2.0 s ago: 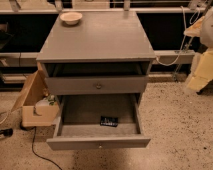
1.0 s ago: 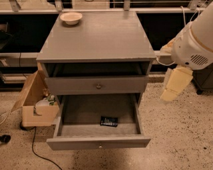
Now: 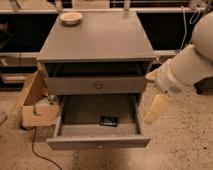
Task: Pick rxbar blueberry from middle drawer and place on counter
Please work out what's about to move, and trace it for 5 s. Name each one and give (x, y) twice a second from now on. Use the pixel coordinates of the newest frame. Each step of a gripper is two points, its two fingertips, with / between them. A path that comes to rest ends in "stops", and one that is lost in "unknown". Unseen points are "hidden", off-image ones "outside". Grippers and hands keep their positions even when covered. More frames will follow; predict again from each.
robot gripper with yellow fingers: (146, 122)/(145, 77) (141, 123)/(143, 79) (135, 125)/(140, 81) (134, 125)/(139, 86) (132, 125)/(136, 90) (130, 125)/(133, 95) (129, 125)/(132, 96) (124, 126)/(127, 99) (117, 128)/(120, 101) (110, 128)/(114, 102) (105, 126)/(110, 102)

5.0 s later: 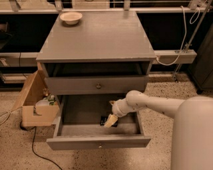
dark blue rxbar snack bar: (109, 122) (109, 122) (109, 122) (109, 122) (109, 122) (109, 122) (109, 122) (110, 121) (111, 119) (116, 114) (119, 111)
robot gripper with yellow fingers: (105, 126)/(110, 102) (103, 127)/(106, 103) (102, 129)/(104, 105) (103, 131)/(104, 106) (103, 133)/(104, 108) (106, 133)/(107, 110) (107, 131)/(108, 110) (108, 125)/(108, 113) (109, 122)/(110, 114) (114, 119)/(114, 109) (117, 116)/(117, 105)

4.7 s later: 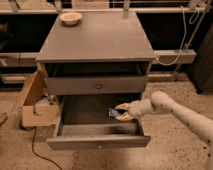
dark blue rxbar snack bar: (117, 113) (120, 110) (123, 107) (127, 94) (129, 80) (129, 68) (127, 54) (126, 42) (128, 35) (129, 29) (125, 32)
robot gripper with yellow fingers: (115, 118)/(115, 108) (118, 115)/(118, 104) (121, 112)/(120, 101) (125, 100)/(124, 88) (128, 85)/(127, 73) (129, 74)/(128, 60) (126, 59)/(126, 45) (124, 46)/(125, 34) (125, 38)/(127, 27) (126, 33)/(128, 23) (122, 34)/(125, 26)

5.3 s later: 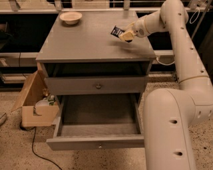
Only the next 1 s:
dark blue rxbar snack bar: (122, 34) (121, 39) (120, 44)
robot gripper with yellow fingers: (119, 37)/(122, 28) (118, 39)/(123, 30) (117, 42)/(124, 31)

